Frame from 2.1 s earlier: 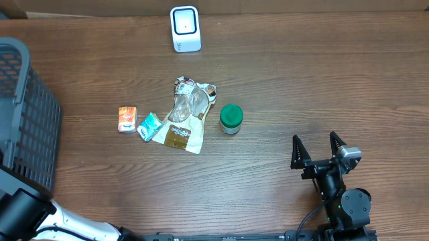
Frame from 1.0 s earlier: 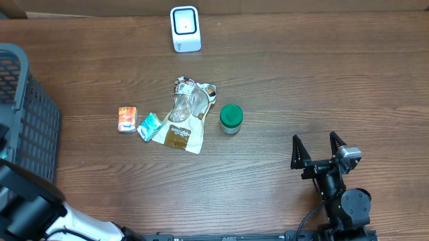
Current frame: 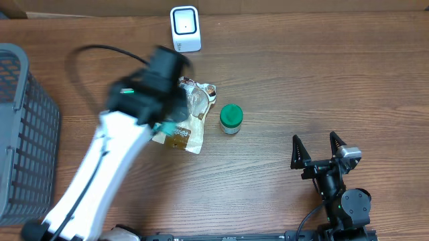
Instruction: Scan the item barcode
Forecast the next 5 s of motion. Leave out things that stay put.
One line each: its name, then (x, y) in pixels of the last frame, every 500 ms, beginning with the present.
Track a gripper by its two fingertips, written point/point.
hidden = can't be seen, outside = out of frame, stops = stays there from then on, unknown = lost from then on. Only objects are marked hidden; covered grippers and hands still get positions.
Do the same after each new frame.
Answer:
large teal packet: (166, 126) (238, 160) stops
robot's left gripper: (173, 109)/(173, 109) (214, 140)/(215, 140) (176, 100)/(199, 101) (93, 96)/(127, 89) (50, 108)/(88, 94) (34, 102)/(73, 87) (39, 94)/(77, 83) stops
robot's right gripper: (299, 137)/(333, 133) (299, 137)/(333, 133) (299, 137)/(333, 133) (299, 137)/(333, 133) (299, 137)/(333, 133) (299, 137)/(333, 133) (299, 137)/(333, 133) (299, 137)/(333, 133) (299, 137)/(333, 133) (291, 142)/(324, 134) (293, 141)/(329, 132)

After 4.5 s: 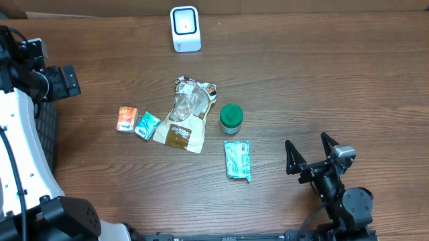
robot's right gripper: (291, 142)/(324, 134) (293, 141)/(329, 132) (260, 126)/(284, 122) (238, 96)/(270, 94) (231, 98)/(261, 94) (225, 115)/(252, 110) (221, 118)/(247, 114) (228, 114)/(245, 110) (237, 122)/(240, 101) (221, 108)/(249, 92) (230, 109)/(251, 113)

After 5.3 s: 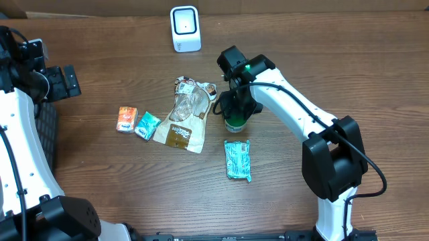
jar with green lid: (235, 118) (234, 116) (235, 116) (235, 116) (237, 113) (241, 113) (242, 113) (242, 113) (242, 113) (243, 114) (236, 94)
robot's right gripper: (233, 115)/(250, 109) (236, 118)/(243, 91) (222, 102)/(249, 104) (231, 110)/(250, 110) (235, 114)/(246, 101) (233, 112)/(253, 94) (235, 102)/(265, 89) (239, 100)/(267, 88) (236, 113)/(260, 96) (242, 111)/(256, 102) (230, 86)/(246, 82)

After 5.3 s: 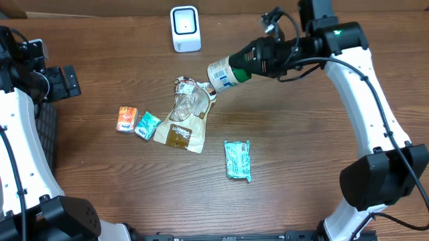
jar with green lid: (229, 73) (227, 59) hidden hidden (182, 8) (184, 8) (210, 26) (285, 86) (303, 99) stops
robot's right gripper: (234, 69)/(243, 71) (234, 62)/(244, 64) (198, 27)/(216, 16) (186, 4)/outside (183, 16)/(192, 2) (182, 15)/(192, 1) (214, 28)/(232, 14) (288, 78)/(306, 72) (303, 90)/(320, 88) (303, 91)/(320, 89) (293, 95)/(324, 93)

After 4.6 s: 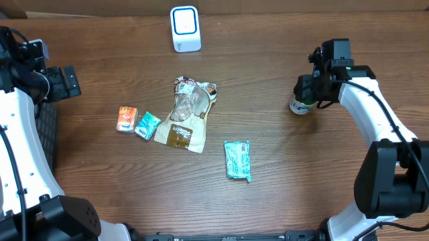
large teal packet: (238, 160) (238, 160) (238, 160) (238, 160) (238, 143) (238, 125) stops
robot's right gripper: (303, 91)/(320, 90) (289, 91)/(320, 91) (255, 108)/(269, 107) (224, 166)/(225, 166) (249, 168)/(250, 168) (247, 126)/(250, 126) (237, 141)/(240, 141) (253, 124)/(261, 124) (260, 108)/(278, 109) (255, 112)/(271, 112) (252, 112)/(268, 112)

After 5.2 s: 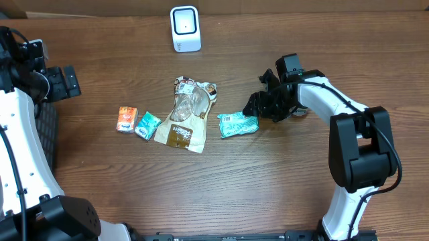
large teal packet: (238, 124) (237, 125) (237, 126) (245, 108) (256, 105) (256, 105) (252, 89) (233, 27) hidden (195, 7) (213, 7)
robot's right gripper: (249, 113)/(265, 114) (247, 121)/(256, 122) (251, 125)/(251, 125) (260, 111)/(260, 111) (271, 110)/(271, 110) (271, 110)/(271, 110) (270, 92)/(270, 92) (248, 18)/(248, 18) outside (198, 5)/(198, 5) (198, 10)/(198, 10)

